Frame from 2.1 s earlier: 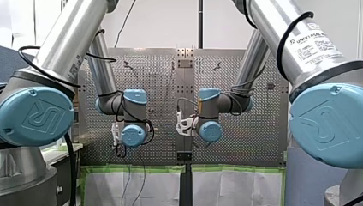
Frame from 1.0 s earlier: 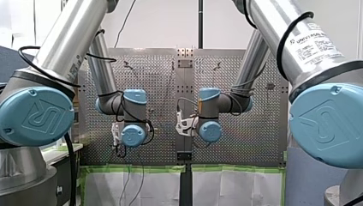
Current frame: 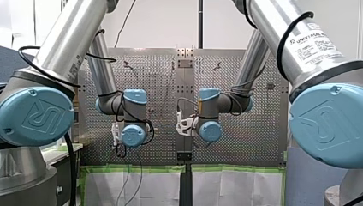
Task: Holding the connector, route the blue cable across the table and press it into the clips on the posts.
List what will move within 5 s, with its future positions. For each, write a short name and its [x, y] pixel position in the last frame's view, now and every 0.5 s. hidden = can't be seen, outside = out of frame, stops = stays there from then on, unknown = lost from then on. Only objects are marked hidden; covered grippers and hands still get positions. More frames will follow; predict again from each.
blue cable with connector: [140, 160] [141, 160] [138, 162] [137, 161] [135, 158] [134, 155] [133, 148] [128, 141] [121, 134] [117, 129] [116, 126]
robot's left gripper: [148, 124] [147, 126] [146, 128] [143, 126] [141, 122] [141, 116] [137, 102] [130, 84] [118, 74] [123, 70] [120, 62]
robot's right gripper: [194, 123] [194, 123] [194, 134] [194, 134] [194, 134] [190, 123] [183, 101] [176, 80] [170, 73] [167, 71] [164, 69]

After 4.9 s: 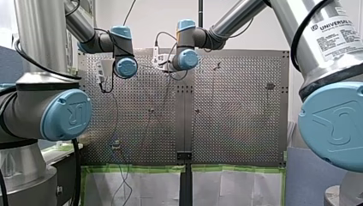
blue cable with connector: [117, 126] [112, 123] [112, 121] [112, 121] [110, 121] [109, 122] [108, 124] [111, 124] [115, 124] [120, 124] [120, 123]
robot's left gripper: [120, 63] [120, 56] [118, 58] [117, 62] [117, 63] [116, 64] [117, 72] [116, 74] [116, 73] [119, 78] [122, 72]
robot's right gripper: [165, 68] [162, 72] [161, 68] [158, 62] stops

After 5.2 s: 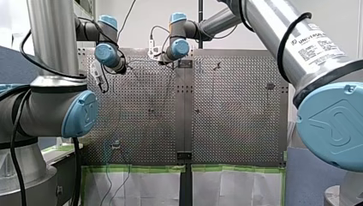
blue cable with connector: [119, 122] [117, 119] [121, 120] [123, 120] [121, 121] [119, 122] [116, 123] [113, 126] [116, 130] [124, 134] [125, 135]
robot's left gripper: [123, 68] [130, 56] [134, 57] [138, 59] [137, 66] [135, 65] [134, 69] [135, 77] [133, 89] [135, 103] [138, 107]
robot's right gripper: [161, 61] [162, 61] [162, 61] [162, 60] [162, 61] [161, 61] [160, 69] [160, 82] [164, 93] [167, 99] [170, 106]

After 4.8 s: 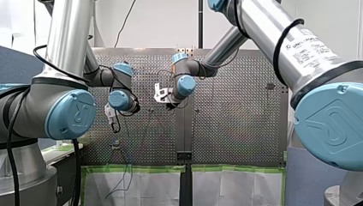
robot's left gripper: [137, 106] [138, 111] [138, 113] [138, 113] [137, 110] [137, 112] [139, 113] [144, 106] [152, 103] [162, 104] [165, 104]
robot's right gripper: [168, 106] [170, 107] [172, 109] [176, 109] [180, 109] [180, 109] [184, 111] stops

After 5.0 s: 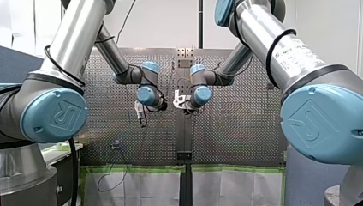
blue cable with connector: [128, 134] [128, 134] [128, 134] [128, 133] [128, 130] [128, 125] [128, 118] [131, 102] [133, 103] stops
robot's left gripper: [165, 104] [168, 110] [166, 114] [166, 110] [163, 103] [163, 88] [161, 69] [161, 54] [165, 64] stops
robot's right gripper: [186, 111] [186, 111] [186, 111] [186, 109] [187, 98] [188, 84] [190, 66] [193, 52] [192, 60] [193, 64] [197, 65]

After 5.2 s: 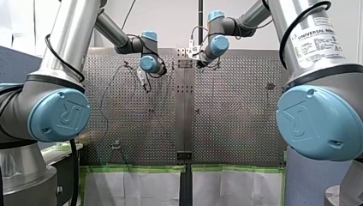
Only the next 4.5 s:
robot's left gripper: [164, 69] [163, 71] [161, 73] [163, 71] [168, 54] [182, 49] [184, 54] [185, 55] [187, 59] [186, 59]
robot's right gripper: [199, 64] [202, 65] [202, 65] [202, 65] [203, 59] stops

